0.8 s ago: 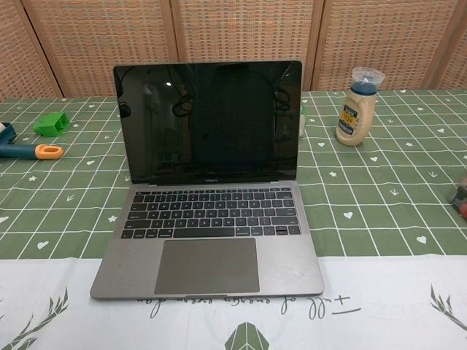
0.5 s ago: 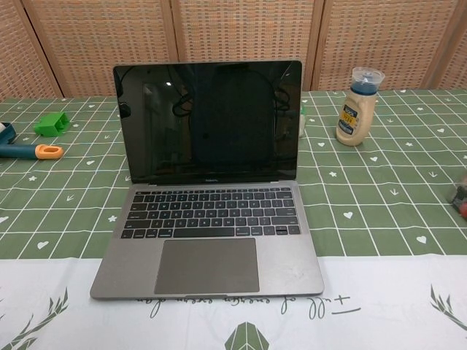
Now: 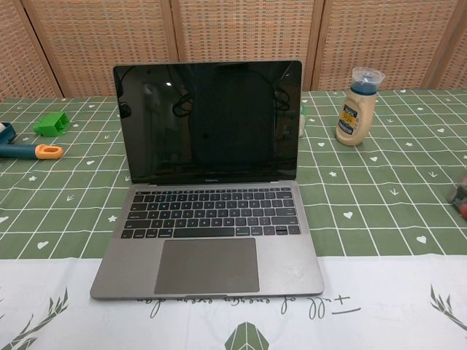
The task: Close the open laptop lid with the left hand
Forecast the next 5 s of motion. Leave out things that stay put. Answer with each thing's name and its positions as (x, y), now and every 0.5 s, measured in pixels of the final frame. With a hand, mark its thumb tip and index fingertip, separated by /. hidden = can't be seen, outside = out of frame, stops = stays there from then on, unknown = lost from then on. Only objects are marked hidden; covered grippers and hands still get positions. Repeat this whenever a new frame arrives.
gray laptop: (209, 182) (209, 182) (209, 182) (209, 182) (209, 182) (209, 182) (208, 187) (208, 207) (207, 231) (208, 240) (209, 241)
left robot hand: outside (7, 47)/(0, 7) (76, 27)/(102, 11) (140, 16)/(188, 21) (176, 36)/(207, 53) (182, 40)/(203, 65) (196, 46)/(211, 79) (205, 85)/(219, 120) (207, 142)/(220, 180) (204, 188)/(215, 227) (196, 209)/(206, 245)

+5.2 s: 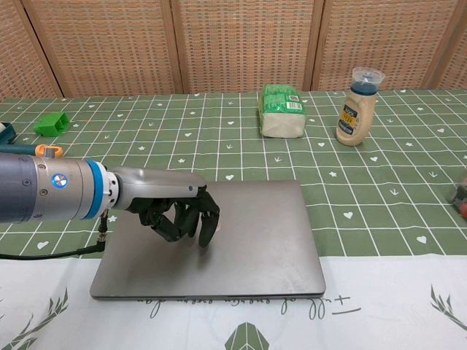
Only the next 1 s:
left robot hand: (192, 212)/(203, 246) (169, 212)/(210, 166) outside

